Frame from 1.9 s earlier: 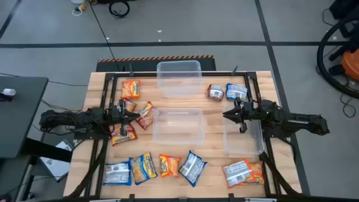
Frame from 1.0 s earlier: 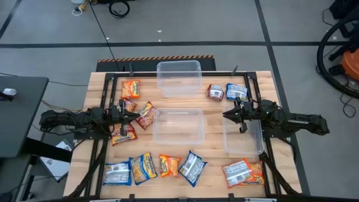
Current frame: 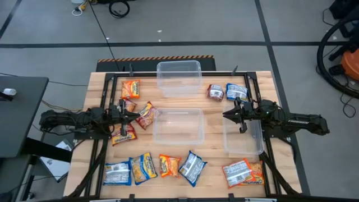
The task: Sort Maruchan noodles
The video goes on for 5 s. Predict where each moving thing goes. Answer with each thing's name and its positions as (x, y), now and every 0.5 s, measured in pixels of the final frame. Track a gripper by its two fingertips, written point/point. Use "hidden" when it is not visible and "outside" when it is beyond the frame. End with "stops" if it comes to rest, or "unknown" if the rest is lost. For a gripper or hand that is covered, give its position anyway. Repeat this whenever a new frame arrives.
blue noodle packet: (192, 168) (192, 168) (192, 168) (192, 168) (192, 168) (192, 168) (192, 168) (192, 168) (192, 169) (191, 171) (185, 167)
robot's left gripper: (141, 115)/(141, 116) (141, 115)/(141, 116) (140, 114)/(140, 115) (140, 118)/(140, 119) (136, 121)/(136, 122) (135, 120)/(134, 121) (135, 117)/(134, 118) (135, 122)/(135, 123) (134, 125)/(134, 126) stops
robot's right gripper: (223, 115)/(222, 113) (223, 115)/(223, 113) (233, 104)/(233, 102) (212, 120)/(212, 119) (198, 159)/(198, 158) (196, 182)/(198, 178) (205, 169)/(210, 167) (202, 162)/(207, 159) (198, 166)/(203, 162) (199, 166)/(199, 166) (189, 168)/(190, 168)

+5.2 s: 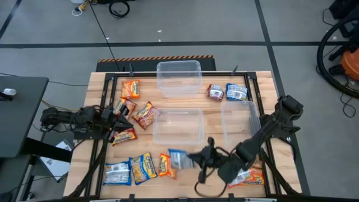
blue noodle packet: (182, 159) (178, 124) (181, 118) (171, 117) (165, 120) (166, 124) (168, 125) (169, 125) (169, 126) (166, 125) (160, 121)
robot's left gripper: (134, 126)/(133, 127) (133, 123)/(132, 124) (132, 120)/(132, 121) (138, 121)/(138, 123) (152, 116)/(152, 122) (170, 116)/(168, 124) (171, 118)/(169, 125) (170, 123)/(170, 123) (165, 120)/(165, 120) (165, 122)/(165, 122) (162, 124)/(162, 124)
robot's right gripper: (186, 153)/(186, 153) (184, 122)/(184, 122) (185, 123)/(185, 123) (171, 119)/(171, 119) (169, 122)/(169, 122) (173, 125)/(173, 125) (173, 125)/(173, 124) (171, 126)/(172, 124) (181, 130)/(185, 120) (182, 131)/(186, 122) (188, 118)/(192, 109)

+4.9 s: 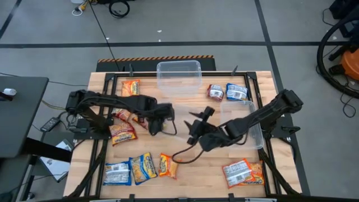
blue noodle packet: (160, 120) (160, 127) (156, 121) stops
robot's left gripper: (162, 121)/(162, 121) (163, 128)/(162, 128) (162, 124)/(161, 124) (160, 123)/(157, 123) (156, 121)/(153, 121) (158, 120)/(154, 122) (147, 151)/(146, 155) (145, 179)/(144, 184) (151, 178)/(148, 188) (145, 180)/(148, 190) (144, 174)/(148, 182)
robot's right gripper: (185, 120)/(190, 111) (191, 133)/(191, 124) (191, 132)/(190, 123) (192, 131)/(191, 123) (192, 131)/(191, 123) (187, 128)/(186, 120) (186, 124)/(185, 115) (202, 148)/(200, 138) (208, 154)/(207, 143) (209, 156)/(209, 145) (212, 161)/(211, 150)

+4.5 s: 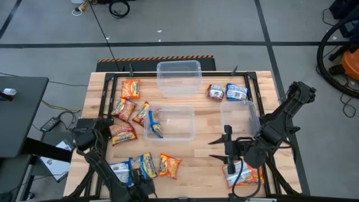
blue and yellow noodle packet: (143, 168) (143, 168) (142, 167) (151, 165) (165, 136) (177, 118) (177, 121) (169, 123) (164, 124) (166, 124) (170, 124)
robot's left gripper: (145, 180)/(148, 190) (144, 174)/(148, 182) (143, 174)/(145, 178) (151, 175)/(152, 176) (164, 124)/(165, 124) (172, 115)/(172, 115) (175, 120)/(176, 120) (167, 118)/(168, 118) (159, 120)/(160, 121) (158, 121)/(160, 121) (169, 120)/(169, 120)
robot's right gripper: (209, 156)/(209, 145) (212, 161)/(211, 150) (216, 159)/(215, 148) (227, 153)/(224, 142) (228, 154)/(224, 144) (227, 152)/(224, 141) (227, 151)/(225, 140) (227, 150)/(224, 139) (224, 147)/(222, 136) stops

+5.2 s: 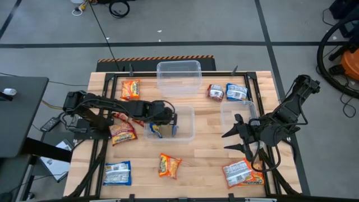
blue noodle packet: (154, 123) (155, 123) (155, 123) (156, 123) (159, 123) (161, 123) stops
blue and yellow noodle packet: (172, 123) (170, 124) (169, 124) (171, 123) (179, 121) (187, 120) (191, 125) stops
clear plastic container: (169, 123) (170, 123) (170, 123) (172, 123) (174, 123) (176, 123) stops
robot's left gripper: (167, 120)/(167, 120) (158, 122)/(162, 122) (162, 121)/(166, 122) (166, 121)/(167, 122) (173, 119)/(173, 119) (188, 116)/(188, 116) (196, 123)/(196, 123) (191, 125)/(194, 125) (180, 132)/(182, 134) (139, 169)/(141, 175) (132, 169)/(132, 176)
robot's right gripper: (224, 148)/(222, 138) (224, 148)/(222, 138) (224, 148)/(222, 138) (224, 148)/(222, 138) (225, 149)/(223, 139) (214, 139)/(214, 129) (209, 139)/(208, 130) (208, 138)/(208, 129) (209, 137)/(209, 128) (219, 140)/(217, 130) (217, 130)/(218, 120)

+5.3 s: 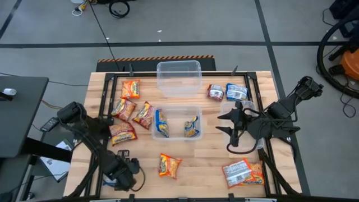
blue noodle packet: (117, 173) (116, 173) (114, 175) (117, 176) (141, 154) (169, 126) (182, 112) (173, 118) (168, 120) (165, 120) (163, 120)
robot's left gripper: (127, 167)/(126, 176) (130, 169)/(129, 178) (127, 171)/(127, 177) (133, 174)/(133, 175) (159, 147)/(159, 147) (187, 108)/(187, 108) (187, 110)/(187, 110) (177, 115)/(177, 115) (175, 114)/(175, 115) (170, 118)/(170, 119) (165, 118)/(165, 118)
robot's right gripper: (216, 127)/(218, 118) (216, 127)/(218, 118) (216, 127)/(218, 118) (217, 129)/(218, 119) (217, 129)/(218, 119) (217, 129)/(218, 120) (216, 128)/(218, 119) (213, 118)/(215, 110) (211, 113)/(215, 106) stops

